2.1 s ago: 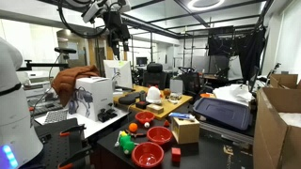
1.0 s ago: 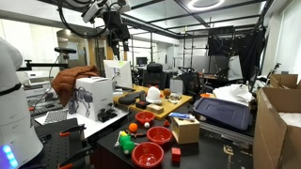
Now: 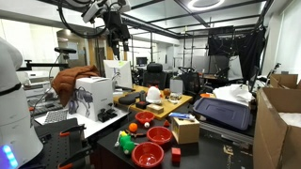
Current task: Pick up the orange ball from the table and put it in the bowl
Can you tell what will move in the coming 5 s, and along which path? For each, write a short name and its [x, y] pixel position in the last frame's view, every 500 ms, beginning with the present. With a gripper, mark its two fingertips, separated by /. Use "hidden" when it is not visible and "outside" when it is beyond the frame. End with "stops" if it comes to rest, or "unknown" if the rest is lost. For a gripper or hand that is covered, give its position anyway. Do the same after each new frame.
gripper: [128, 51]/[117, 55] [128, 51]/[117, 55] [130, 54]/[120, 57] [146, 65]/[135, 67] [150, 75]/[139, 74] [151, 86]/[140, 84] [148, 96]/[137, 94] [152, 100]/[140, 99] [152, 106]/[141, 104] [150, 110]/[139, 108] [148, 113]/[137, 111]

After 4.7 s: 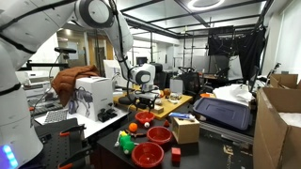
orange ball: [133, 127] [133, 127] [133, 127] [133, 127] [133, 127] [134, 127] [134, 126] [138, 118] [144, 105] [147, 100] [150, 106]
gripper: [149, 113]/[138, 110] [146, 112]/[135, 110] [144, 115]/[133, 112] [140, 123]/[129, 119] [139, 128]/[129, 125] [139, 129]/[131, 126] [137, 127]/[133, 126] [141, 122]/[138, 121] [147, 107]/[144, 106] [150, 99]/[148, 99] [153, 105]/[150, 105]

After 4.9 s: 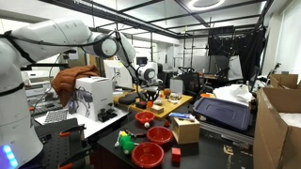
orange ball: [150, 104] [150, 114] [147, 114] [146, 114] [145, 113] [145, 116] stops
gripper: [152, 104]/[150, 103] [153, 114]/[150, 113] [150, 114]/[148, 113] [147, 111]/[145, 111] [148, 112]/[142, 110] [153, 109]/[145, 106] [160, 99]/[151, 96] [160, 90]/[151, 88] [160, 85]/[151, 83] [161, 86]/[151, 84] [164, 87]/[154, 85]

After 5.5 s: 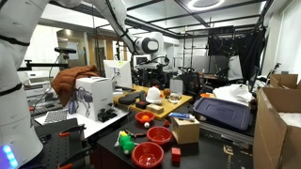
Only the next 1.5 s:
gripper: [162, 90]/[152, 87] [153, 93]/[143, 90] [136, 96]/[126, 93] [133, 96]/[123, 93]

